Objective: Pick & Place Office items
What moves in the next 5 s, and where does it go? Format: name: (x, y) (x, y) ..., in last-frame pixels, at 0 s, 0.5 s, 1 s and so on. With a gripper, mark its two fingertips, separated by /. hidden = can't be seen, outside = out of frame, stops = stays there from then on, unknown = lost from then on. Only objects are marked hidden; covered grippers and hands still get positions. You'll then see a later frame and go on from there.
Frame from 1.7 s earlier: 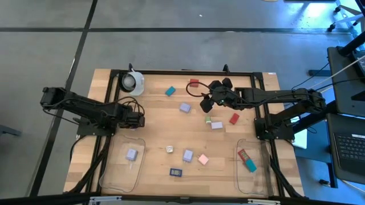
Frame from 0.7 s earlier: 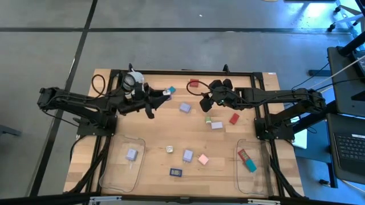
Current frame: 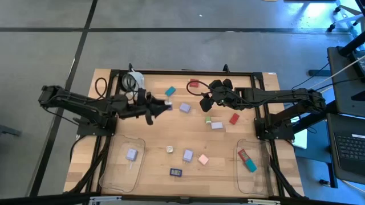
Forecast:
small purple charger: (168, 105) (153, 119) (137, 133) (131, 140) (132, 142) stops
robot's left gripper: (170, 103)/(171, 107) (158, 146)/(159, 147) (133, 155)/(136, 157) (126, 146)/(131, 147) (127, 145)/(133, 146) (142, 135)/(146, 136) (141, 97)/(145, 99) (145, 111)/(150, 113) (144, 128)/(148, 131) (135, 133)/(137, 139) (134, 132)/(135, 139)
robot's right gripper: (202, 93)/(208, 88) (202, 93)/(208, 88) (201, 96)/(207, 90) (199, 103)/(203, 96) (199, 103)/(204, 96) (197, 106)/(202, 99) (200, 106)/(204, 100) (200, 105)/(204, 99) (205, 111)/(209, 105) (216, 116)/(220, 110) (220, 125)/(220, 118)

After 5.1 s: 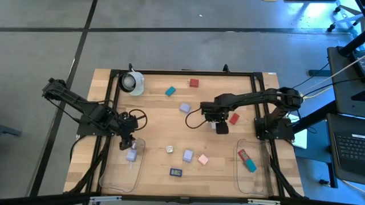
lavender eraser: (217, 125) (217, 125) (217, 125) (217, 125) (217, 121) (228, 122) (245, 139) (249, 148) hidden hidden hidden
robot's left gripper: (134, 132)/(135, 139) (134, 132)/(135, 139) (136, 129)/(137, 136) (137, 127)/(139, 134) (143, 116)/(148, 120) (150, 101)/(155, 107) (154, 108)/(158, 115) (157, 104)/(162, 111) (158, 98)/(162, 105) (161, 104)/(164, 110) (161, 104)/(164, 109)
robot's right gripper: (220, 126)/(219, 118) (220, 127)/(219, 120) (218, 129)/(218, 122) (218, 128)/(218, 123) (216, 124)/(217, 119) (228, 129)/(229, 125) (249, 145)/(250, 141) (252, 153)/(254, 148) (254, 158)/(255, 153) (252, 158)/(254, 152) (253, 161)/(255, 152)

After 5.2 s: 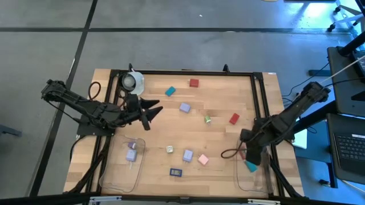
red eraser: (234, 118) (234, 118) hidden hidden hidden hidden hidden (209, 91) (206, 97) hidden hidden
robot's left gripper: (160, 101)/(163, 106) (155, 87)/(160, 92) (155, 87)/(160, 92) (155, 86)/(160, 93) (154, 82)/(160, 88) stops
robot's right gripper: (247, 155)/(249, 146) (230, 127)/(237, 121) (230, 115)/(240, 118) (234, 115)/(243, 120) (233, 116)/(242, 119) (234, 116)/(239, 118) (222, 111)/(227, 111) (208, 94)/(214, 93) (202, 93)/(208, 90) (208, 125)/(212, 121) (234, 150)/(238, 146)

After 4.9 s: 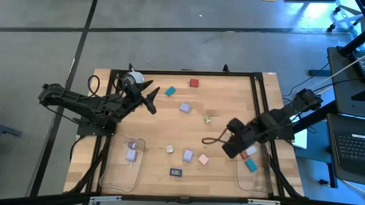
robot's left gripper: (153, 81)/(160, 87) (153, 81)/(160, 87) (154, 81)/(160, 87) (154, 81)/(160, 86) (156, 84)/(162, 89) (156, 83)/(161, 88) (156, 86)/(162, 91) (162, 94)/(166, 99) stops
robot's right gripper: (230, 147)/(234, 143) (248, 160)/(253, 157) (248, 158)/(253, 154) (244, 155)/(251, 150) (245, 164)/(251, 158) (220, 150)/(225, 143) (210, 150)/(214, 139) (200, 160)/(204, 150) (201, 160)/(205, 150) (201, 158)/(204, 152) (192, 134)/(196, 127)

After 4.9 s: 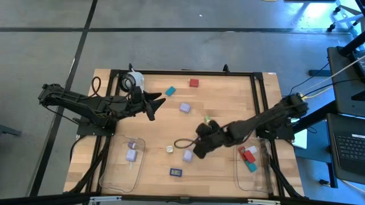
pink charger: hidden (192, 112) (186, 105) (187, 92) (185, 93) (185, 92) (185, 91) (185, 91) (185, 91) (185, 94) (184, 102)
robot's left gripper: (162, 94)/(166, 99) (161, 92)/(165, 96) (162, 91)/(166, 100) (169, 90)/(173, 105) (179, 86)/(184, 101) (183, 87)/(187, 102) (183, 87)/(187, 102) (184, 89)/(186, 99) (184, 88)/(186, 98) (183, 87)/(186, 96) (182, 98)/(185, 106)
robot's right gripper: (193, 141)/(197, 134) (187, 115)/(190, 109) (182, 107)/(185, 101) (182, 91)/(185, 87) (181, 93)/(183, 89) (182, 90)/(183, 87) (182, 90)/(183, 87) (182, 90)/(183, 87) (182, 89)/(183, 86) (183, 88)/(185, 85) (198, 89)/(204, 84)

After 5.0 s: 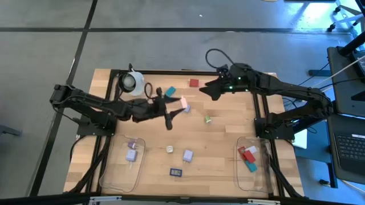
pink charger: (184, 103) (174, 122) (148, 157) hidden hidden hidden hidden (132, 155) stops
robot's left gripper: (182, 99)/(185, 108) (174, 118)/(176, 123) (139, 157)/(144, 159) (128, 155)/(135, 156) (129, 152)/(137, 154) (122, 157)/(132, 162) (128, 159)/(137, 165) (156, 136)/(162, 142) (168, 128)/(173, 136) (169, 127)/(174, 135) (171, 119)/(176, 126)
robot's right gripper: (199, 89)/(205, 84) (210, 93)/(219, 88) (208, 106)/(217, 99) (206, 110)/(214, 101) (204, 110)/(212, 101) (204, 111)/(212, 103) (207, 113)/(217, 106) (207, 117)/(216, 110) (205, 120)/(213, 112) (204, 123)/(211, 116) (205, 123)/(208, 120)

